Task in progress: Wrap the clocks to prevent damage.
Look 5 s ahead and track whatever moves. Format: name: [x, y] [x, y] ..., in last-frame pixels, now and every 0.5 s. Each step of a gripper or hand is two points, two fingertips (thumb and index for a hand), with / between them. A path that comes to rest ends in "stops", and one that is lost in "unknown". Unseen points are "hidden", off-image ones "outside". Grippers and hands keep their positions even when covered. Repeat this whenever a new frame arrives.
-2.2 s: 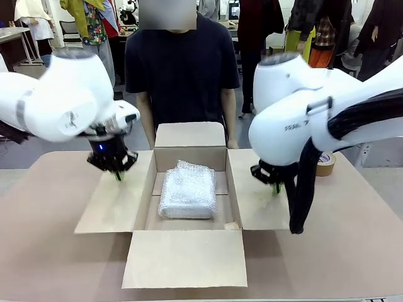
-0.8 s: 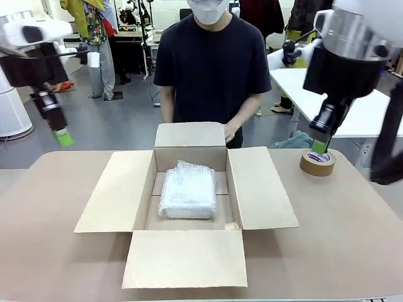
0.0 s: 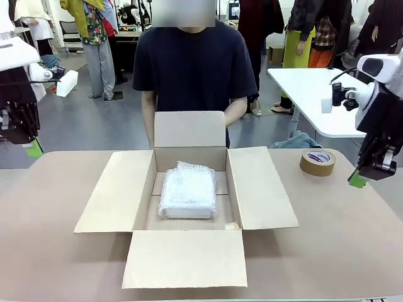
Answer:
brown cardboard box: [188, 204] [188, 213] [188, 213] [188, 213] [188, 203] stops
hand on the left: outside [165, 137]/[161, 144] [163, 142]/[156, 154] [140, 206]/[128, 232] [111, 193]/[131, 223] [157, 169]/[151, 199] [180, 173]/[160, 197] [180, 176]/[159, 197] stops
hand on the right: [213, 125]/[206, 132] [192, 139]/[190, 151] [189, 149]/[197, 163] [188, 150]/[197, 164] [188, 150]/[197, 165] [188, 150]/[197, 165] [208, 138]/[209, 146] [232, 148]/[235, 157] [225, 148]/[228, 157] stops
robot's left gripper: [36, 156]/[36, 156] [34, 166]/[34, 166] stops
robot's right gripper: [355, 184]/[355, 185] [358, 175]/[358, 175] [360, 173]/[360, 173] [360, 174]/[360, 174] [360, 174]/[360, 174] [360, 174]/[360, 174] [360, 174]/[360, 174] [342, 158]/[342, 158] [333, 159]/[333, 160] [328, 160]/[328, 160] [327, 161]/[327, 162]

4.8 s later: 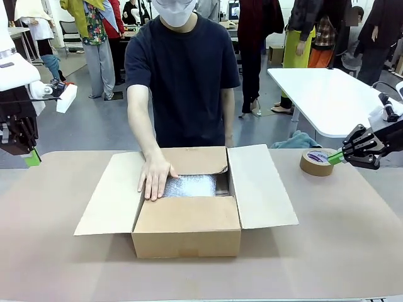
brown cardboard box: [188, 200] [188, 200] [188, 200] [188, 200] [188, 200] [188, 200] [188, 199] [183, 197] [178, 197] [171, 199] [168, 201]
robot's right gripper: [330, 161]/[330, 161] [318, 166]/[318, 167] [307, 184]/[307, 184] [288, 187]/[288, 187] [275, 185]/[275, 185] [267, 180]/[267, 180] [258, 174]/[258, 175] [243, 172]/[243, 173] [240, 166]/[240, 166] [234, 170]/[234, 171] [227, 172]/[227, 172]

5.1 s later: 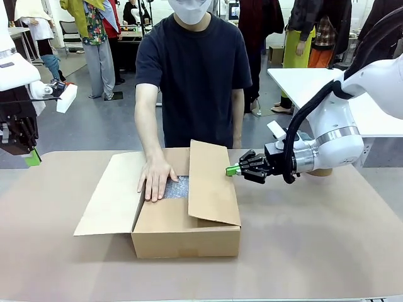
hand on the left: [178, 181]/[160, 199] [178, 181]/[161, 199] [178, 182]/[161, 199] [181, 145]/[171, 157] [178, 122]/[174, 129] [157, 152]/[153, 160] [157, 152]/[153, 160] outside outside outside outside
robot's left gripper: [35, 165]/[35, 164] [35, 165]/[35, 164] [35, 165]/[35, 164] [35, 165]/[35, 164] [35, 165]/[35, 164] [35, 165]/[35, 164] [39, 165]/[39, 164] [58, 148]/[59, 148] [56, 164]/[57, 164] [52, 177]/[52, 177] [52, 178]/[52, 178]

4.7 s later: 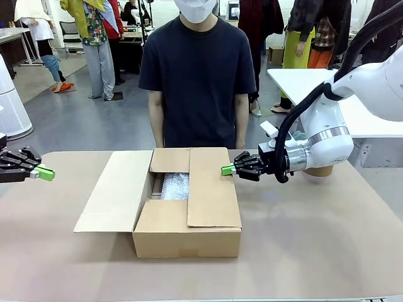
brown cardboard box: [167, 203] [167, 203] [167, 203] [167, 203] [167, 202] [167, 200] [171, 198] [189, 201] stops
hand on the right: [236, 152]/[238, 160] [236, 152]/[237, 160] [236, 152]/[237, 160] [236, 152]/[237, 160] [236, 152]/[237, 160] [236, 152]/[237, 160] [236, 152]/[237, 160] [236, 152]/[237, 160] [245, 152]/[249, 159] [255, 151]/[261, 158] [264, 150]/[273, 157]
robot's left gripper: [52, 178]/[52, 178] [53, 179]/[53, 178] [66, 197]/[66, 196] [92, 202]/[92, 202] [108, 194]/[108, 194] [119, 178]/[119, 178] [133, 177]/[133, 177] [148, 178]/[148, 178] [150, 177]/[150, 176] [153, 173]/[153, 173] [155, 176]/[155, 176]

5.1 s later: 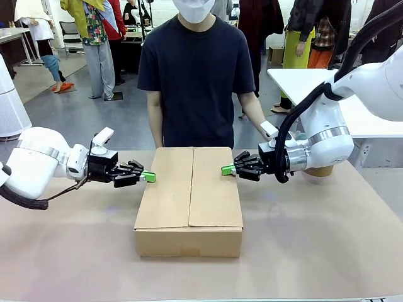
roll of brown packing tape: [317, 162] hidden hidden [210, 111] [198, 107] [185, 114] [188, 116] [192, 114] [195, 112] [192, 130] [187, 150]
hand on the left: outside outside [174, 139]/[174, 148] [195, 99]/[203, 111] [193, 94]/[193, 100] [176, 97]/[179, 101] [179, 99]/[183, 103] [186, 94]/[189, 101] [193, 89]/[196, 99] [188, 143]/[191, 153] [189, 205]/[190, 216]
hand on the right: outside outside outside [214, 103]/[218, 110] [202, 92]/[204, 104] [185, 100]/[188, 108] [187, 102]/[191, 108] [191, 97]/[196, 105] [195, 93]/[201, 103] [190, 109]/[199, 122] [185, 131]/[195, 144]

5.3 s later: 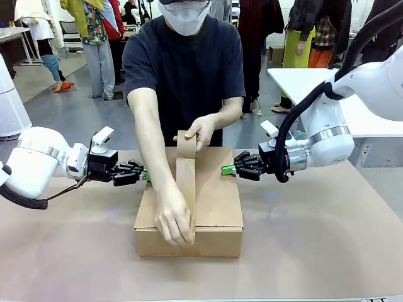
roll of brown packing tape: [186, 150] [188, 154] [189, 155] [190, 153] [191, 142] [192, 137] [193, 132] [193, 141] [193, 147] stops
hand on the left: [191, 232]/[193, 244] [190, 236]/[192, 254] [204, 232]/[197, 241] [212, 230]/[196, 247] [213, 232]/[196, 247] [213, 231]/[196, 247] [212, 229]/[196, 247] [212, 228]/[198, 246] [212, 227]/[198, 252] [210, 203]/[203, 225] [207, 174]/[209, 189]
hand on the right: [186, 136]/[196, 149] [187, 140]/[198, 153] [188, 140]/[198, 153] [187, 134]/[197, 148] [189, 124]/[199, 137] [190, 119]/[188, 129] [192, 118]/[183, 122] [192, 130]/[183, 131] [193, 137]/[184, 138] [193, 138]/[189, 141] [193, 137]/[196, 143]

